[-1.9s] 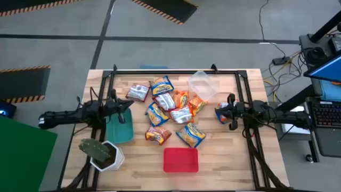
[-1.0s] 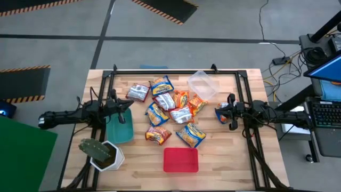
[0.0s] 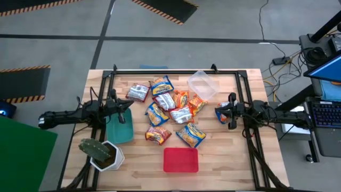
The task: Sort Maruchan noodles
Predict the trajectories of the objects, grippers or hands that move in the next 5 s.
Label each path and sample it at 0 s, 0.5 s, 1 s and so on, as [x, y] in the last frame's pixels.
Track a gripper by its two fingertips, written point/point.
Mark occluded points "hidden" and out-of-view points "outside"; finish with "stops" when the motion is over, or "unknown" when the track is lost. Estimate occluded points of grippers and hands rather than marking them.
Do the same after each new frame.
robot's left gripper: [134, 101]/[134, 101] [134, 101]/[134, 101] [134, 101]/[134, 101] [134, 101]/[134, 101] [134, 101]/[134, 101] [134, 101]/[134, 101] [117, 88]/[117, 88] [128, 76]/[128, 76] [164, 96]/[164, 96] [175, 110]/[175, 110] [176, 115]/[176, 115]
robot's right gripper: [214, 111]/[214, 111] [216, 105]/[216, 105] [223, 89]/[223, 89] [218, 78]/[218, 78] [213, 79]/[213, 79] [204, 80]/[204, 80] [195, 83]/[196, 83] [195, 81]/[195, 81] [201, 96]/[201, 96] [197, 114]/[197, 114] [197, 115]/[200, 115]

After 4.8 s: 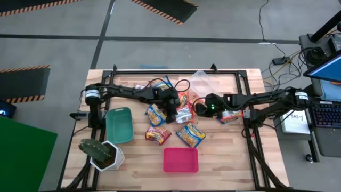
orange and silver noodle packet: [182, 114] [182, 114] [182, 114] [181, 114] [180, 113] [181, 104] [193, 88] [202, 82] [200, 84] [198, 84] [195, 85]
robot's left gripper: [177, 114]/[177, 114] [175, 115]/[175, 115] [174, 115]/[174, 115] [176, 115]/[176, 115] [176, 110]/[176, 110] [168, 91]/[168, 91] [161, 84]/[161, 84] [161, 84]/[161, 84] [162, 83]/[162, 83] [164, 82]/[164, 82] [164, 81]/[164, 81]
robot's right gripper: [198, 115]/[199, 115] [194, 114]/[200, 115] [183, 114]/[190, 116] [179, 115]/[183, 116] [180, 113]/[180, 113] [182, 101]/[182, 101] [198, 82]/[198, 82] [199, 80]/[199, 80] [197, 80]/[197, 80] [193, 81]/[195, 79] [187, 86]/[190, 83]

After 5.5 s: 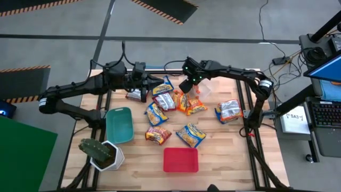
dark red and silver noodle packet: [165, 102] [165, 102] [165, 102] [165, 102] [165, 102] [164, 101] [160, 104] [160, 110] [164, 111] stops
robot's left gripper: [164, 81]/[164, 81] [164, 88]/[164, 88] [165, 102]/[165, 102] [168, 102]/[169, 109] [168, 102]/[169, 109] [168, 106]/[168, 106] [164, 98]/[164, 98] [142, 96]/[142, 96] [149, 98]/[149, 99] [161, 106]/[161, 114] [167, 111]/[167, 118]
robot's right gripper: [185, 85]/[188, 82] [187, 85]/[190, 83] [191, 96]/[194, 93] [194, 97]/[197, 96] [194, 101]/[197, 100] [194, 101]/[197, 100] [194, 101]/[197, 100] [194, 100]/[197, 99] [194, 101]/[197, 99] [193, 106]/[196, 104] [193, 108]/[196, 106]

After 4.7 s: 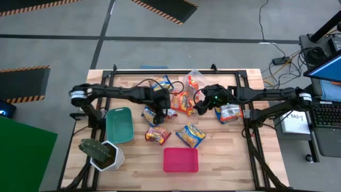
dark red and silver noodle packet: [164, 111] [163, 111] [162, 110] [158, 110] [140, 112] [122, 114] [116, 116] [119, 117] [119, 118] [121, 123] [121, 123]
robot's left gripper: [165, 109]/[165, 117] [167, 112]/[167, 118] [167, 116]/[167, 116] [150, 104]/[150, 104] [123, 103]/[123, 103] [116, 111]/[116, 111] [117, 114]/[117, 114] [123, 112]/[123, 113] [119, 110]/[120, 114] [140, 92]/[141, 97] [145, 78]/[146, 83]

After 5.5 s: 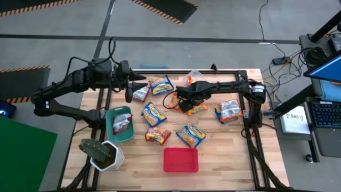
orange and silver noodle packet: [230, 110] [230, 110] [230, 110] [230, 110] [230, 110] [229, 109] [229, 109] [223, 106] [208, 85] [198, 78] [197, 76]
robot's left gripper: [146, 78]/[148, 83] [147, 78]/[148, 83] [147, 79]/[148, 82] [151, 81]/[151, 82] [161, 88]/[161, 89] [173, 93]/[173, 95] [173, 92]/[174, 93] [174, 91]/[174, 92] [175, 78]/[175, 79] [171, 75]/[171, 76] [181, 70]/[181, 76]
robot's right gripper: [191, 105]/[195, 103] [192, 105]/[193, 105] [191, 103]/[191, 103] [193, 85]/[193, 85] [212, 95]/[214, 94] [220, 108]/[229, 106] [221, 108]/[228, 106] [220, 103]/[220, 103] [206, 81]/[206, 81] [198, 71]/[198, 71] [198, 78]/[197, 78]

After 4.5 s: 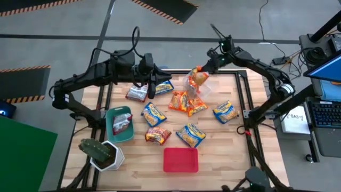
orange and silver noodle packet: [198, 78] [197, 76] [197, 74] [196, 73] [193, 71] [186, 68] [184, 65] [184, 61] stops
robot's left gripper: [171, 75]/[171, 76] [181, 70]/[181, 76] [187, 65]/[185, 74] [190, 74]/[188, 78] [187, 73]/[187, 74] [177, 73]/[177, 73] [180, 64]/[180, 65] stops
robot's right gripper: [198, 71]/[198, 71] [198, 78]/[197, 78] [197, 70]/[197, 70] [194, 68]/[194, 68] [193, 65]/[192, 65] [198, 51]/[195, 52] [189, 58]/[187, 57] [190, 61]/[189, 61] [195, 45]/[195, 44] [199, 56]/[200, 52] [192, 63]/[193, 56]

